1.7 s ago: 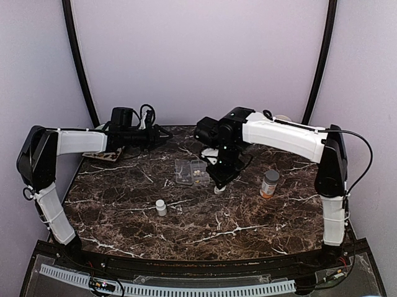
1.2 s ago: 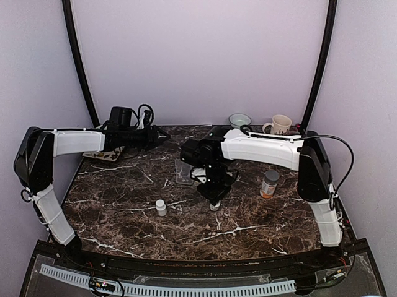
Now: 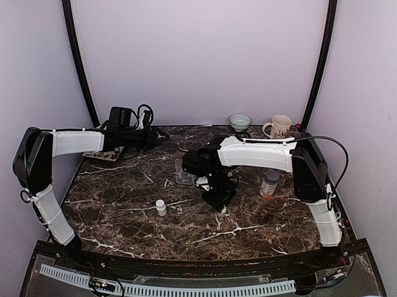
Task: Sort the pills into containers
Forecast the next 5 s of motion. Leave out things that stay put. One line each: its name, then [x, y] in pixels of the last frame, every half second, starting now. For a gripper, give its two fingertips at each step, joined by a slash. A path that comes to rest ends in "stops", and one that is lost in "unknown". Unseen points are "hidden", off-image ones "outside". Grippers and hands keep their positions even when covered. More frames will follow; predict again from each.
robot's left gripper: [162, 143]/[169, 138] [162, 143]/[169, 138] [161, 141]/[168, 136] [161, 140]/[169, 136] [162, 139]/[170, 136] [162, 138]/[170, 135] [162, 137]/[170, 134] [159, 140]/[168, 137] [155, 138]/[164, 137] [149, 146]/[159, 144] [146, 149]/[156, 148]
robot's right gripper: [220, 212]/[227, 205] [216, 207]/[223, 200] [215, 182]/[224, 177] [222, 178]/[234, 174] [224, 178]/[236, 174] [225, 177]/[235, 174] [225, 176]/[231, 175] [220, 173]/[226, 171] [195, 181]/[201, 178] [187, 201]/[192, 197] [184, 203]/[193, 197]

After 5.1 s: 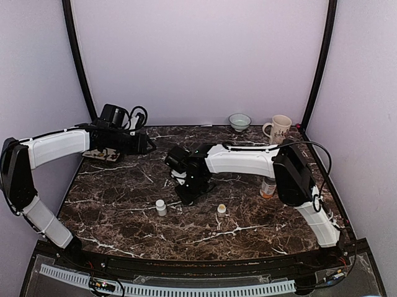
white bottle cap: [190, 202] [190, 202] [189, 201] [189, 201] [189, 201] [189, 201] [189, 201] [189, 201] [189, 201] [190, 202] [198, 185]
robot's left gripper: [146, 149]/[156, 148] [152, 153]/[160, 154] [170, 164]/[177, 167] [182, 182]/[189, 186] [184, 190]/[190, 194] [185, 196]/[190, 199] [188, 198]/[192, 200] [187, 197]/[191, 199] [187, 198]/[191, 200] [188, 201]/[189, 201] [193, 197]/[194, 197]
robot's right gripper: [184, 203]/[193, 197] [190, 184]/[200, 179] [209, 180]/[220, 177] [215, 174]/[227, 172] [217, 172]/[228, 170] [220, 170]/[231, 168] [222, 170]/[233, 168] [222, 170]/[233, 168] [222, 170]/[233, 168] [223, 170]/[234, 168] [222, 162]/[234, 160]

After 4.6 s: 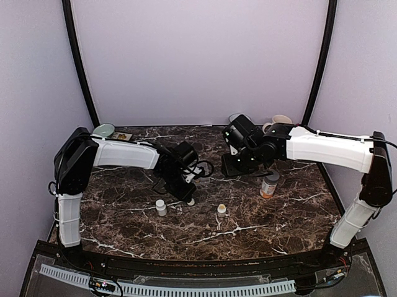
white bottle cap: [190, 202] [200, 181] [206, 162] [211, 146] [211, 143] [210, 142] [210, 145] [211, 146] [211, 146] [217, 150] hidden
robot's left gripper: [189, 201]/[190, 201] [196, 189]/[196, 189] [208, 154]/[208, 154] [210, 146]/[210, 146] [211, 142]/[211, 142] [210, 146]/[210, 146] [211, 147]/[211, 147] [212, 147]/[212, 147] [210, 150]/[211, 145] [200, 144]/[202, 139] [192, 158]/[199, 158]
robot's right gripper: [223, 170]/[234, 168] [220, 159]/[233, 158] [218, 158]/[227, 160] [216, 145]/[221, 150] [213, 144]/[217, 150] [210, 138]/[214, 145] [209, 140]/[212, 146] [210, 143]/[212, 146] [210, 142]/[212, 144] [216, 146]/[218, 147] [217, 167]/[222, 166]

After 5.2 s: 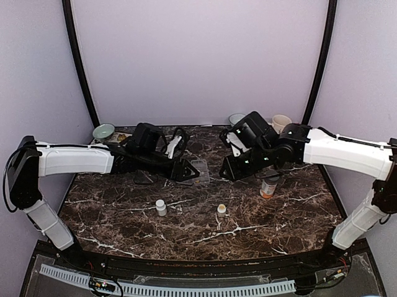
robot's left gripper: [190, 172]/[198, 174] [193, 187]/[201, 192] [187, 196]/[194, 202] [186, 190]/[194, 196] [186, 190]/[193, 196] [186, 189]/[193, 195] [186, 189]/[194, 195] [186, 189]/[194, 195] [193, 182]/[200, 188] [200, 168]/[207, 175] [171, 148]/[181, 151]
robot's right gripper: [221, 174]/[226, 172] [221, 193]/[226, 190] [219, 204]/[224, 200] [219, 206]/[224, 203] [220, 205]/[225, 202] [221, 205]/[226, 202] [220, 205]/[225, 202] [220, 203]/[225, 200] [218, 184]/[223, 182] [211, 164]/[215, 165] [210, 159]/[218, 161]

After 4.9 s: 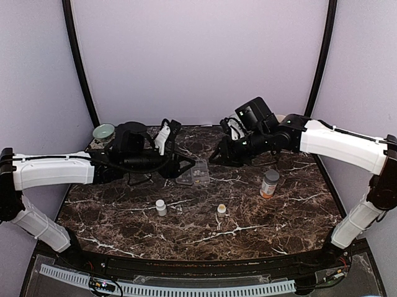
white bottle cap: hidden [131, 168] [129, 166] [130, 167] [131, 167] [130, 166] [130, 166] [129, 167] [129, 168] [153, 152] [180, 133]
robot's left gripper: [184, 156]/[194, 162] [143, 137]/[154, 135] [137, 160]/[143, 158] [133, 164]/[139, 162] [127, 164]/[133, 162] [128, 166]/[134, 164] [129, 164]/[135, 162] [129, 167]/[133, 166] [131, 167]/[131, 166] [144, 146]/[145, 146] [177, 128]/[177, 127]
robot's right gripper: [210, 160]/[216, 162] [214, 157]/[223, 158] [214, 159]/[223, 159] [213, 160]/[222, 160] [211, 160]/[220, 159] [210, 160]/[219, 159] [210, 160]/[219, 159] [210, 158]/[219, 158] [210, 158]/[219, 158] [210, 149]/[220, 150] [211, 139]/[220, 142]

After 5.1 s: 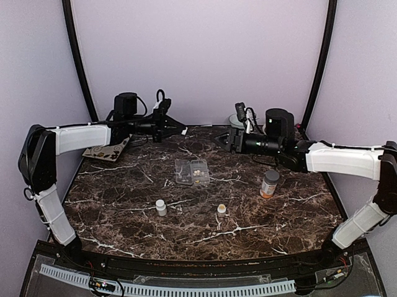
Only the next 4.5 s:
white bottle cap: [184, 131] [195, 134] [204, 137] [209, 139] [209, 139] [210, 139] [210, 138] [210, 137] [212, 135] [222, 137]
robot's left gripper: [184, 129]/[184, 128] [194, 131]/[194, 131] [202, 133]/[202, 132] [209, 137]/[209, 137] [210, 137]/[209, 137] [209, 136]/[209, 136] [210, 136]/[210, 136] [211, 138]/[209, 130] [208, 140]/[203, 126] [194, 148]/[200, 141]
robot's right gripper: [210, 139]/[219, 140] [210, 140]/[223, 134] [208, 148]/[219, 140] [204, 145]/[214, 137] [204, 146]/[212, 139] [205, 145]/[211, 138] [206, 143]/[211, 138] [206, 142]/[210, 138] [209, 141]/[212, 137] [219, 141]/[224, 138]

